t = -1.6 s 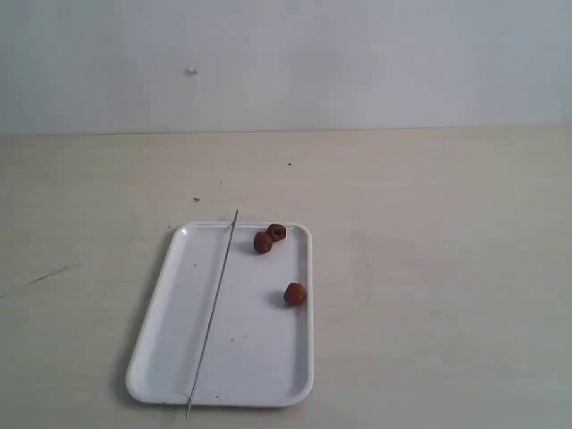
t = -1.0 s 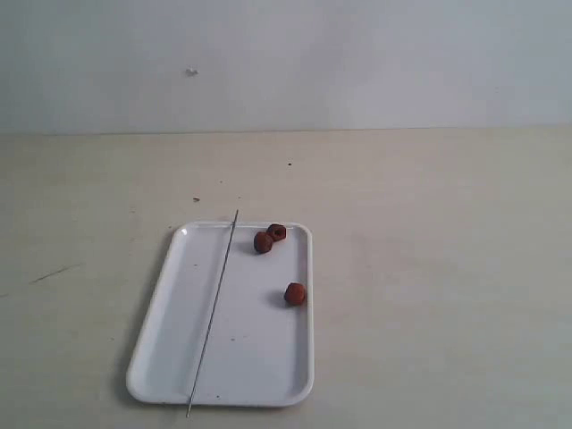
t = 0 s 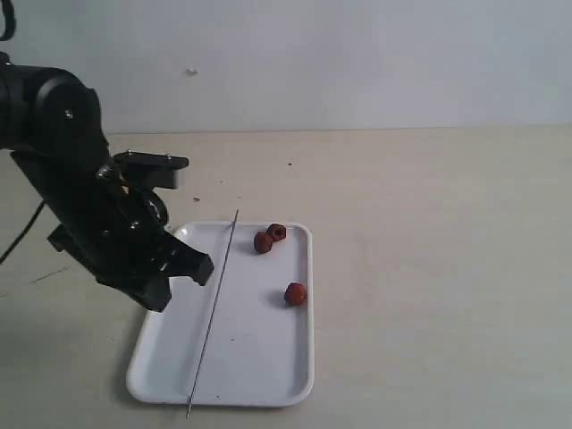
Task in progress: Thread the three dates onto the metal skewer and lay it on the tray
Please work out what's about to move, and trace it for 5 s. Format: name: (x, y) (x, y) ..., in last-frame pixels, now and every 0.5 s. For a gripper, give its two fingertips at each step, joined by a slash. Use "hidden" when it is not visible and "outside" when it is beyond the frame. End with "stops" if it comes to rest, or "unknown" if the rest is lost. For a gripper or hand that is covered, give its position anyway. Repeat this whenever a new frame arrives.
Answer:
thin metal skewer: (213, 311) (213, 311) (213, 311) (213, 311) (213, 311) (213, 311) (213, 311) (213, 311) (210, 311) (206, 310) (160, 245)
robot's left gripper: (162, 305)/(168, 307) (197, 282)/(233, 290) (213, 291)/(249, 298) (203, 297)/(241, 302) (196, 310)/(234, 315) (193, 321)/(231, 329) (197, 322)/(236, 329) (193, 313)/(232, 321) (187, 331)/(225, 339) (206, 333)/(210, 334) (177, 268)/(179, 269)

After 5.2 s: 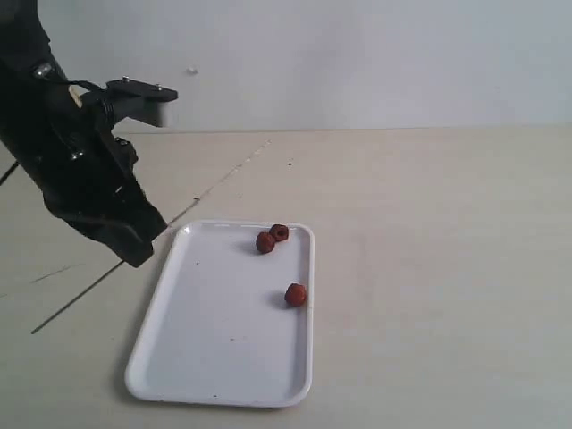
thin metal skewer: (153, 238) (165, 284) (116, 291) (112, 250) (112, 247) (113, 240) (109, 247) (105, 253) (68, 264) (59, 263) (59, 263)
robot's left gripper: (144, 257)/(145, 259) (135, 314)/(136, 316) (68, 322)/(68, 324) (76, 277)/(76, 279) (77, 273)/(78, 275) (80, 266)/(80, 268) (66, 278)/(67, 280) (62, 280)/(62, 282) (27, 283)/(27, 285) (18, 282)/(18, 285) (18, 282)/(18, 284)
robot's right gripper: outside outside outside outside outside (404, 195)/(404, 194) (310, 277)/(322, 254) (298, 306)/(310, 276) (295, 307)/(307, 277) (291, 309)/(305, 274) (289, 309)/(301, 273)

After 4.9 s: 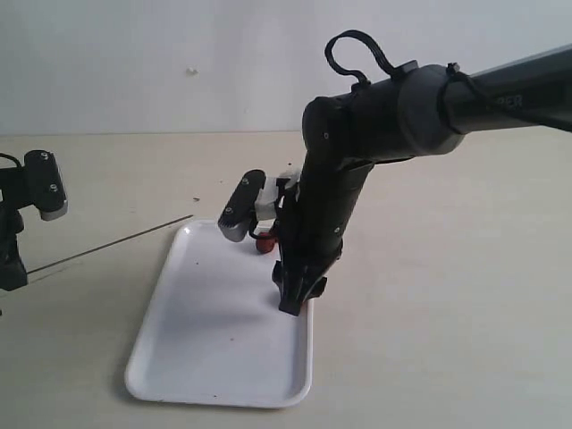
robot's right gripper: (289, 307)/(300, 271) (288, 312)/(300, 276) (286, 312)/(297, 276) (287, 319)/(298, 283) (289, 316)/(298, 286) (291, 315)/(299, 290) (291, 315)/(299, 290) (301, 297)/(306, 271) (307, 310)/(305, 272) (302, 306)/(296, 267) (307, 317)/(301, 279)

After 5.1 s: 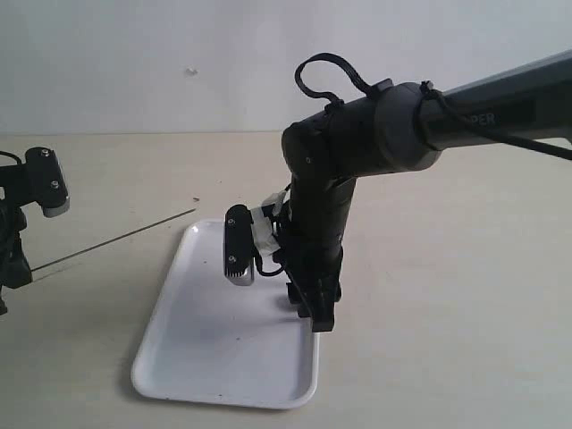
thin metal skewer: (61, 260) (61, 260) (61, 260) (79, 259) (104, 261) (134, 265) (141, 265) (142, 264) (143, 268) (148, 265) (167, 255)
red date: hidden hidden hidden hidden hidden hidden hidden (325, 233) (346, 225) hidden hidden
robot's left gripper: (23, 280)/(23, 282) (23, 280)/(23, 282) (23, 280)/(23, 282) (26, 279)/(26, 281) (95, 279)/(95, 281) (105, 291)/(105, 294) (107, 285)/(107, 288) (107, 285)/(106, 288) (113, 292)/(112, 294) (111, 283)/(110, 286) (125, 263)/(124, 265)
robot's right gripper: (307, 318)/(301, 280) (306, 313)/(303, 288) (310, 316)/(307, 293) (312, 297)/(309, 273) (335, 262)/(334, 236) (337, 253)/(337, 226) (314, 265)/(315, 238) (329, 264)/(321, 237) (342, 250)/(332, 222) (362, 241)/(357, 213) (359, 240)/(358, 213)

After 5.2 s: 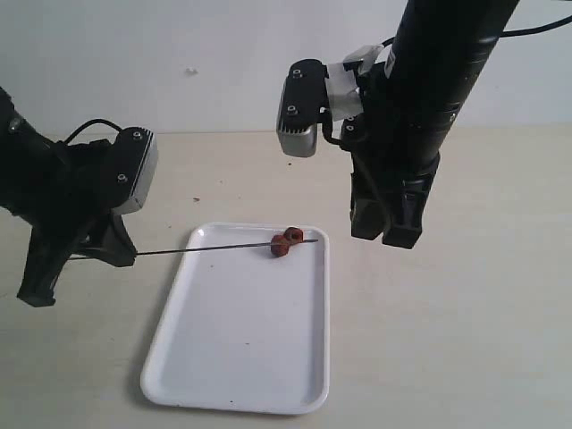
thin metal skewer: (177, 251) (190, 245) (204, 238) (212, 234) stops
robot's left gripper: (131, 261)/(130, 263) (150, 241)/(149, 243) (164, 244)/(163, 247) (169, 243)/(168, 245) stops
robot's right gripper: (359, 240)/(358, 213) (359, 240)/(358, 213) (365, 237)/(363, 210) (368, 237)/(366, 210) (368, 236)/(366, 209) (347, 232)/(347, 205) (343, 233)/(343, 206) (345, 227)/(345, 200) (348, 225)/(348, 198) (337, 236)/(334, 206) (311, 240)/(311, 211)

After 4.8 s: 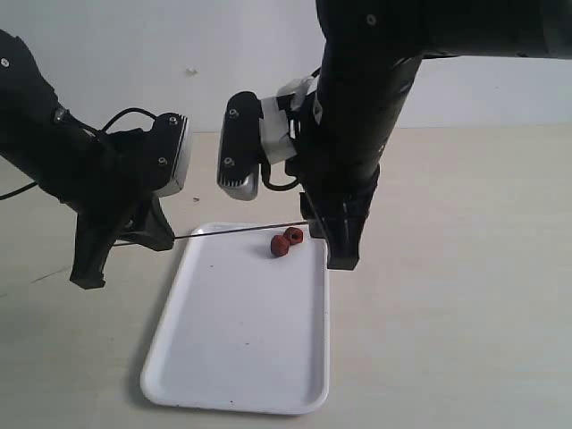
thin metal skewer: (213, 233) (213, 232) (214, 231) (215, 230) (214, 227) (213, 223) (212, 222) (211, 223) (167, 221) (126, 208) (96, 196)
red date: hidden hidden hidden (299, 215) (284, 214) (261, 212) (254, 211) (254, 212) (213, 203) (172, 181) (140, 160)
robot's left gripper: (170, 245)/(170, 248) (171, 245)/(170, 248) (172, 244)/(172, 246) (173, 243)/(172, 245) (173, 242)/(172, 244) (171, 242)/(171, 244) (172, 240)/(172, 242) (172, 240)/(172, 242) (128, 247)/(128, 249) (83, 234)/(83, 236) (66, 231)/(67, 232)
robot's right gripper: (320, 239)/(319, 210) (290, 239)/(291, 210) (275, 235)/(279, 183) (344, 164)/(351, 113) (336, 257)/(333, 216) (282, 241)/(279, 222) (281, 242)/(278, 192) (307, 199)/(309, 145) (417, 117)/(439, 63) (380, 157)/(405, 118) (326, 167)/(361, 148)

